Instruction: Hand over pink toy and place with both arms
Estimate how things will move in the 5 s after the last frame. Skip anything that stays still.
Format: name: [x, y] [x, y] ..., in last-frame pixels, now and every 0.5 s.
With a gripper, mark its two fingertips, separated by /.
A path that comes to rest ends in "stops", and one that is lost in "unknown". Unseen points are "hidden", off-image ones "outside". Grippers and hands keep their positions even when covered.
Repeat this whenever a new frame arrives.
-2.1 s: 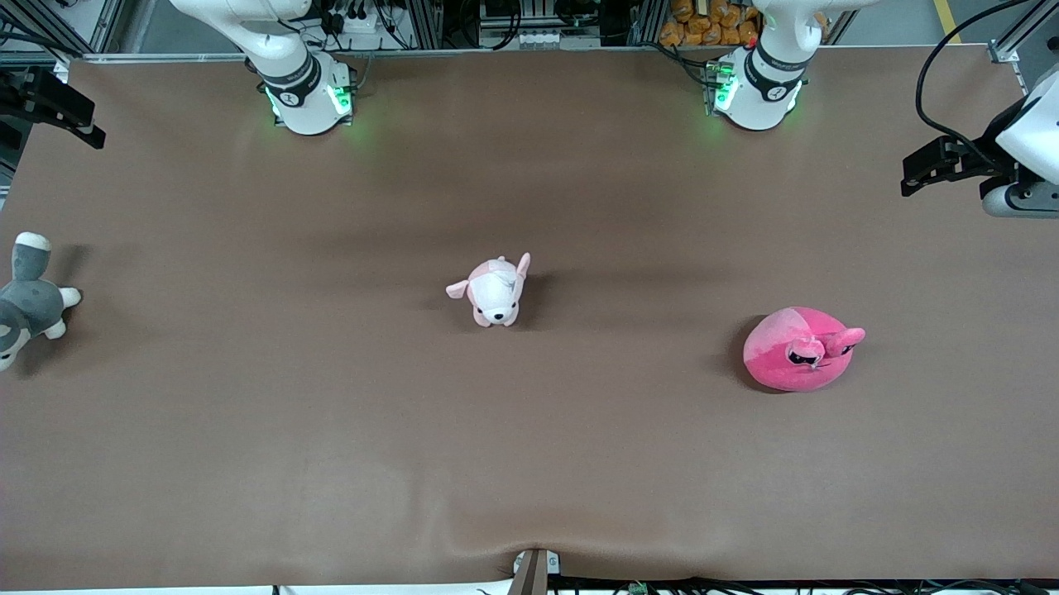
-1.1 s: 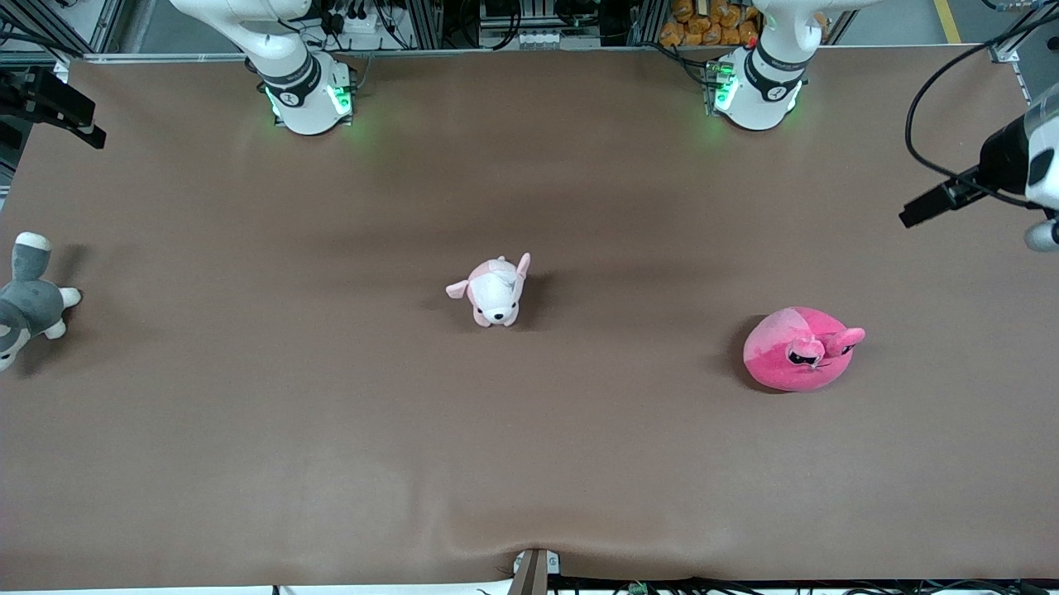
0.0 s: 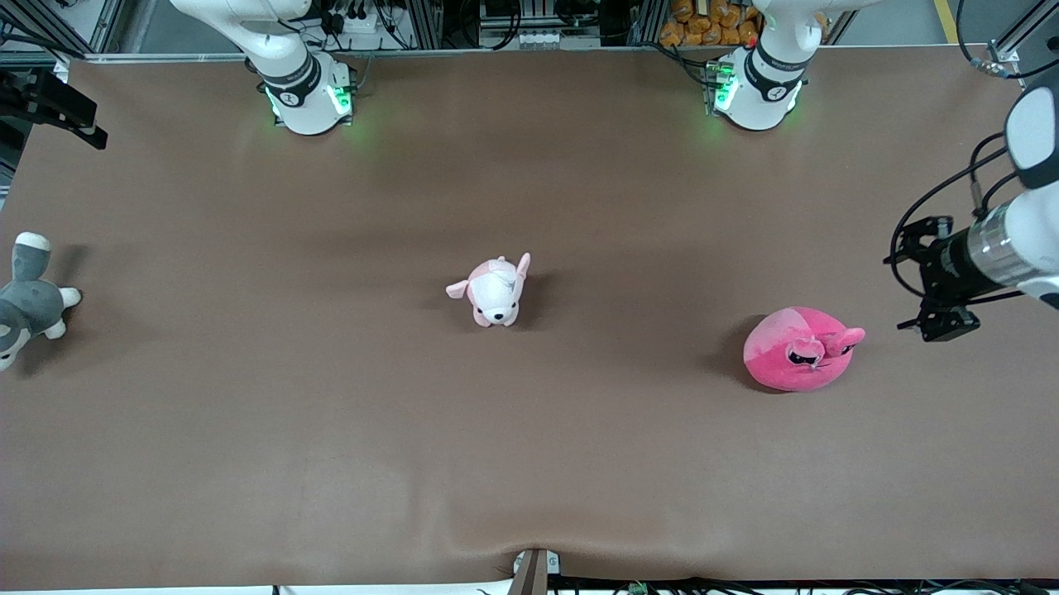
round bright pink plush toy: [801, 349] [801, 349] [801, 349] [801, 349] [801, 349] [800, 349] [810, 357] [829, 347] [845, 321] [781, 294] [713, 269]
robot's left gripper: [906, 321]/[893, 260] [869, 335]/[854, 281] [885, 333]/[860, 284] [870, 342]/[843, 297] [864, 353]/[835, 310] [853, 352]/[833, 327] [850, 347]/[844, 340] [882, 334]/[875, 327] [896, 301]/[889, 293] [865, 272]/[857, 263] [747, 238]/[741, 229]
robot's right gripper: [24, 143]/[102, 142] [24, 143]/[102, 142] [24, 143]/[102, 142] [25, 143]/[103, 142] [33, 150]/[109, 149] [71, 197]/[140, 196] [82, 222]/[145, 223] [86, 221]/[148, 228] [179, 193]/[227, 224] [290, 183]/[323, 231] [401, 197]/[406, 262]

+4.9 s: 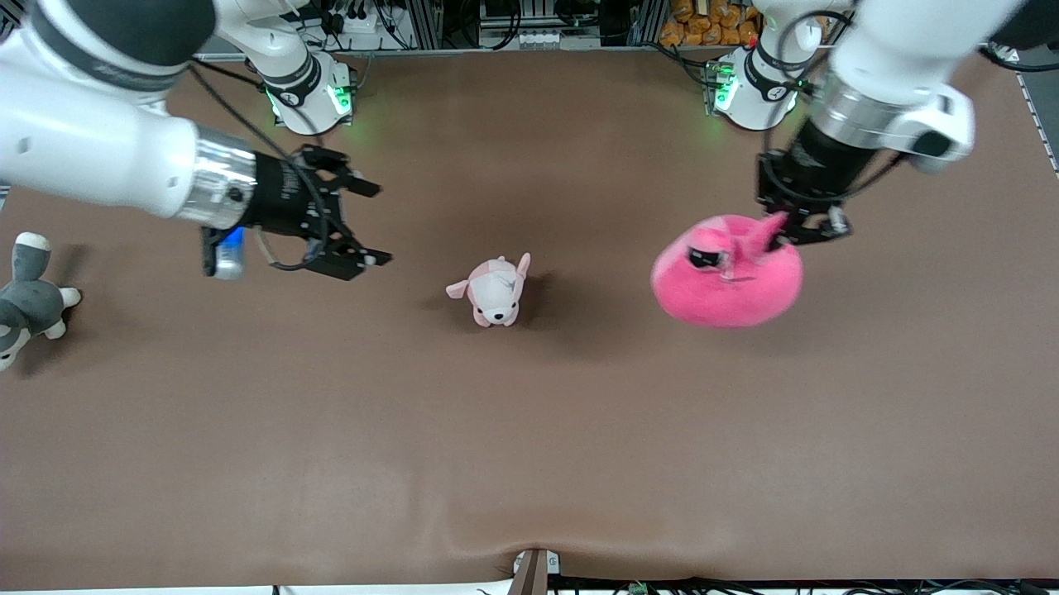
round bright pink plush toy: [728, 271] [644, 259] [586, 264] [579, 269] [574, 269] [570, 270] [533, 288] [443, 297] [303, 298] [247, 299] [237, 301]
robot's left gripper: [771, 244]/[764, 236] [667, 232]/[662, 224] [602, 238]/[599, 231] [592, 243]/[589, 235] [593, 244]/[589, 236] [595, 245]/[591, 238] [604, 260]/[588, 226] [624, 269]/[600, 218] [673, 274]/[659, 219] [734, 277]/[732, 217] [760, 236]/[769, 181]
robot's right gripper: [378, 194]/[389, 257] [486, 203]/[481, 269] [530, 215]/[526, 278] [534, 213]/[535, 271] [541, 233]/[542, 255] [539, 244]/[539, 251] [522, 258]/[521, 264] [414, 271]/[412, 277] [249, 269]/[247, 276] [165, 275]/[166, 281] [180, 290]/[181, 295]

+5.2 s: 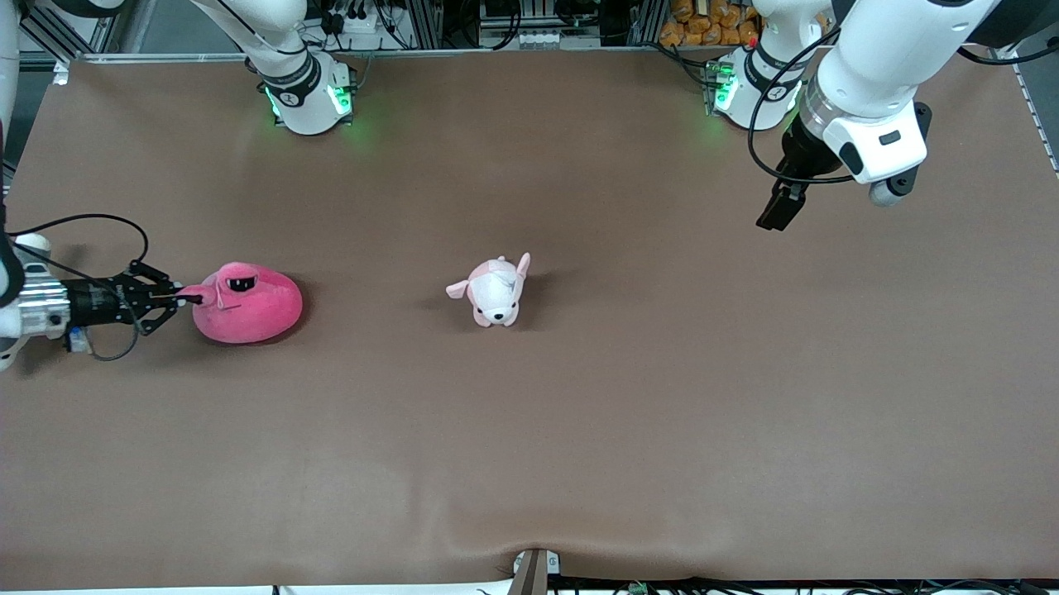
robot's left gripper: [767, 225]/[785, 173] [816, 228]/[854, 186] [848, 219]/[901, 191] [872, 203]/[931, 188] [881, 194]/[946, 190] [888, 198]/[959, 200] [882, 194]/[953, 197] [884, 191]/[956, 196] [895, 193]/[970, 196] [891, 201]/[966, 203] [888, 201]/[963, 203]
robot's right gripper: [196, 290]/[197, 295] [175, 263]/[187, 291] [135, 244]/[169, 286] [64, 165]/[122, 183] [71, 171]/[142, 166] [27, 143]/[105, 136] [33, 137]/[111, 130] stops

